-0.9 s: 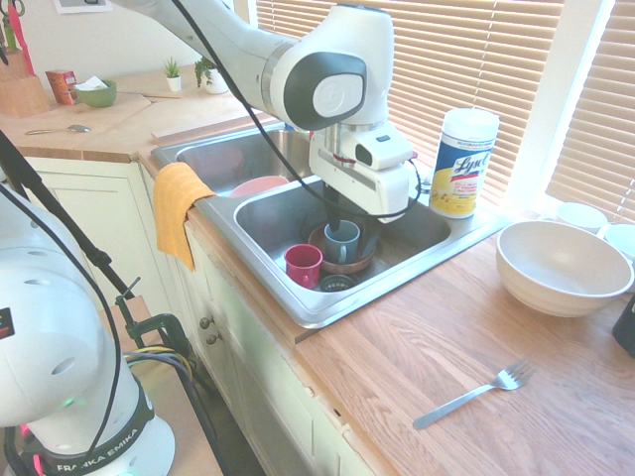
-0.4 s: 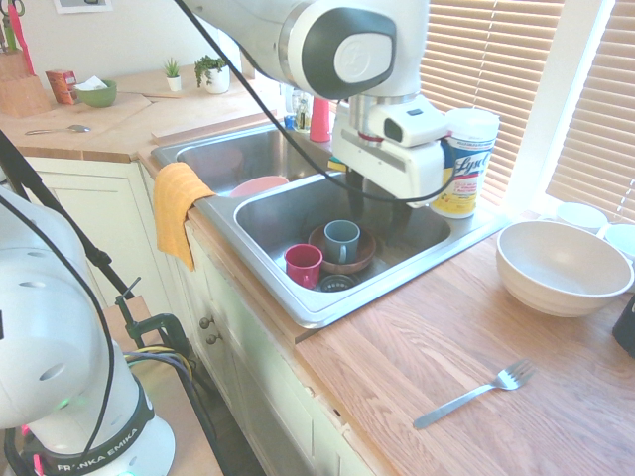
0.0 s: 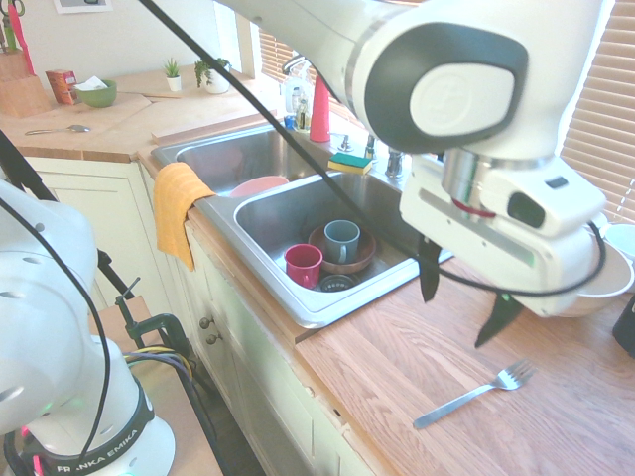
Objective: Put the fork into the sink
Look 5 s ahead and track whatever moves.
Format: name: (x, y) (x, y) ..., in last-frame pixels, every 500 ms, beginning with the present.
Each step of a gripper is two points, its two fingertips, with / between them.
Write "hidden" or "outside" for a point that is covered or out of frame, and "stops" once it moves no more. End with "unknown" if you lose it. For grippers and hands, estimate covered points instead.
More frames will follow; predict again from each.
silver fork: (476, 394) (476, 394) (476, 394) (475, 391) (473, 389) (479, 385) (457, 279) (387, 215) (352, 224) (344, 265) (348, 276)
robot gripper: (427, 302)/(476, 347) (454, 366)/(502, 419) (453, 368)/(496, 419) (463, 375)/(489, 408) (472, 383)/(483, 396) (482, 384)/(487, 389) (460, 278)/(466, 283) (390, 214)/(395, 217) (354, 224)/(359, 227) (346, 263)/(350, 266) (344, 277)/(348, 280)

